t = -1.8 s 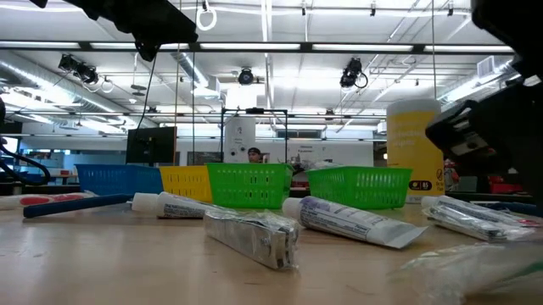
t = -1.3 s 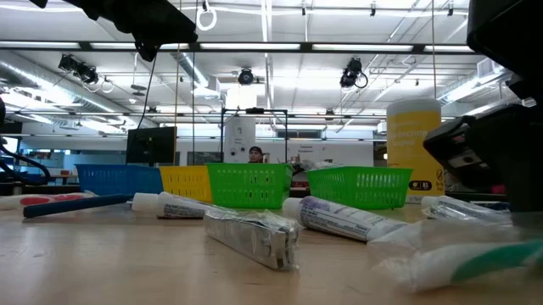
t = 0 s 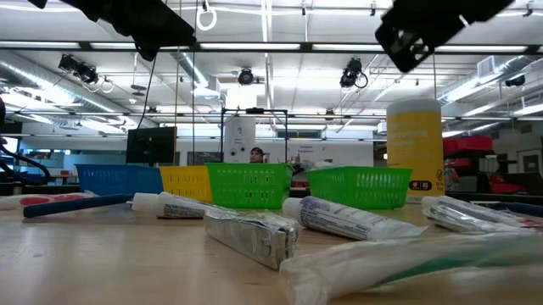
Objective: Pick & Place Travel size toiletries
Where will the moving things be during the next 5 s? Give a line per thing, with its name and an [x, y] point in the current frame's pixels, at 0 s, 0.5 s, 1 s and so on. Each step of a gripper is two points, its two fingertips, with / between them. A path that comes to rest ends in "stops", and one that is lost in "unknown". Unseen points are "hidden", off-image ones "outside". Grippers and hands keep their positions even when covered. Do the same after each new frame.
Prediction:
green and white wrapped toothbrush: [467, 258] [467, 258] [467, 258] [467, 258] [467, 258] [436, 248] [430, 247] [428, 245] [432, 246] [429, 241] [373, 76]
robot's right gripper: [397, 15]/[387, 27] [404, 50]/[393, 62] [403, 55]/[392, 66] [404, 57]/[377, 80] outside/[477, 150] [538, 270]/[448, 252] [514, 232]/[426, 210] [504, 250]/[430, 232] [486, 282]/[427, 259] [460, 261]/[447, 257] [358, 43]/[356, 45]

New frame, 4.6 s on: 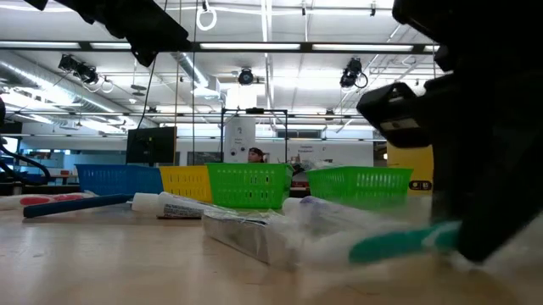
green and white wrapped toothbrush: [428, 240] [360, 35] [352, 94] [346, 145] [345, 166] [344, 172] stops
robot's left gripper: [190, 45]/[187, 36] [190, 45]/[188, 36] [190, 45]/[187, 36] [190, 45]/[187, 36] [191, 46]/[188, 37] [191, 46]/[188, 37] [187, 47]/[184, 36] [168, 91]/[169, 88] [110, 135]/[116, 134] [77, 170]/[92, 168] [67, 181]/[84, 181]
robot's right gripper: [452, 230]/[440, 227] [345, 38]/[344, 39] [326, 101]/[328, 101] [334, 151]/[336, 151] [336, 167]/[340, 167] [320, 134]/[327, 136] [295, 86]/[299, 91] [295, 86]/[299, 92] [295, 88]/[300, 93] [297, 93]/[301, 98] [298, 95]/[303, 99]

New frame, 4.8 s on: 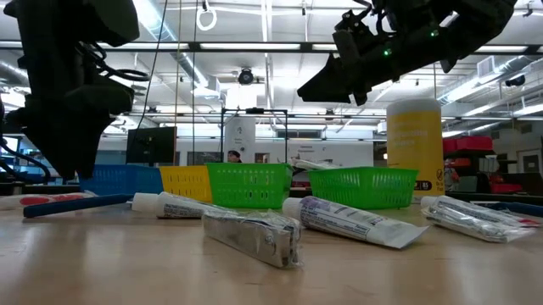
red and white wrapped toothbrush: [36, 201] [36, 201] [36, 201] [68, 174] [107, 140] [147, 106] [214, 45] [253, 21] [269, 25] [279, 26] [278, 26]
robot's left gripper: [70, 178]/[87, 177] [57, 189]/[73, 192] [57, 196]/[72, 198] [50, 210]/[61, 211] [72, 203]/[73, 203] [174, 107]/[175, 106] outside outside outside outside outside
robot's right gripper: [298, 94]/[302, 99] [298, 93]/[303, 97] [296, 89]/[301, 94] [296, 89]/[301, 94] [296, 88]/[301, 93] [295, 86]/[300, 92] [289, 53]/[290, 63] [288, 9]/[288, 32] [286, 12]/[286, 35] outside/[284, 22] [265, 8]/[267, 28]

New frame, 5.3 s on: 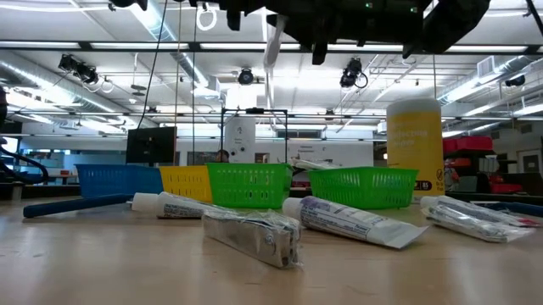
red and white wrapped toothbrush: [277, 30] [277, 32] [277, 34] [278, 41] [288, 56] [333, 114] [356, 134] [350, 156] [346, 169] stops
robot's left gripper: outside outside outside [289, 5]/[291, 1] [283, 29]/[287, 23] [268, 62]/[275, 56] [269, 62]/[276, 55] [269, 61]/[276, 55] [268, 63]/[275, 57] [256, 83]/[259, 75] [182, 120]/[187, 114]
robot's right gripper: [266, 7]/[267, 19] [267, 12]/[267, 16] [266, 15]/[267, 19] [266, 27]/[267, 31] [272, 56]/[272, 58] [321, 123]/[323, 124] [341, 143]/[343, 144] [343, 162]/[345, 163] [337, 152]/[345, 154] [317, 92]/[321, 99] [315, 72]/[317, 85]

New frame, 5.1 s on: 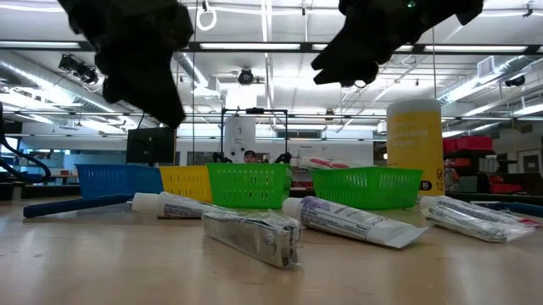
blue disposable razor: [87, 203] [87, 203] [87, 203] [87, 203] [87, 203] [87, 202] [90, 193] [99, 147] [126, 123] [132, 134] [126, 164]
robot's left gripper: [174, 128]/[180, 121] [124, 177]/[132, 177] [121, 190]/[134, 192] [120, 192]/[132, 193] [112, 202]/[127, 204] [111, 207]/[118, 208] [120, 201]/[124, 201] [115, 150]/[119, 150] [139, 123]/[142, 123] [144, 135]/[147, 135] [133, 165]/[136, 166]
robot's right gripper: [314, 67]/[316, 81] [308, 43]/[307, 64] stops

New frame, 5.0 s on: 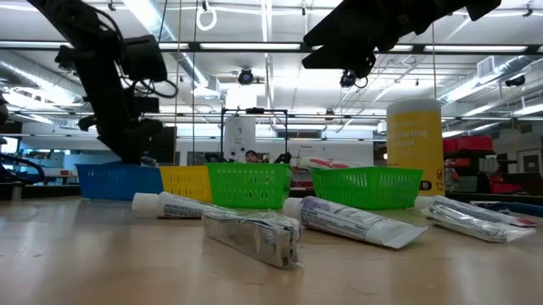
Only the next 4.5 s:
robot's left gripper: [133, 165]/[136, 166] [133, 174]/[138, 175] [146, 163]/[154, 164] [180, 120]/[187, 119] [191, 110]/[198, 109] stops
robot's right gripper: [306, 42]/[304, 64] [306, 42]/[304, 63] [308, 48]/[307, 70] [384, 136]/[384, 150] [509, 173]/[517, 182] [518, 183]/[538, 190] [496, 194]/[517, 195] [509, 219]/[530, 219] [509, 220]/[522, 220] [507, 213]/[514, 213]

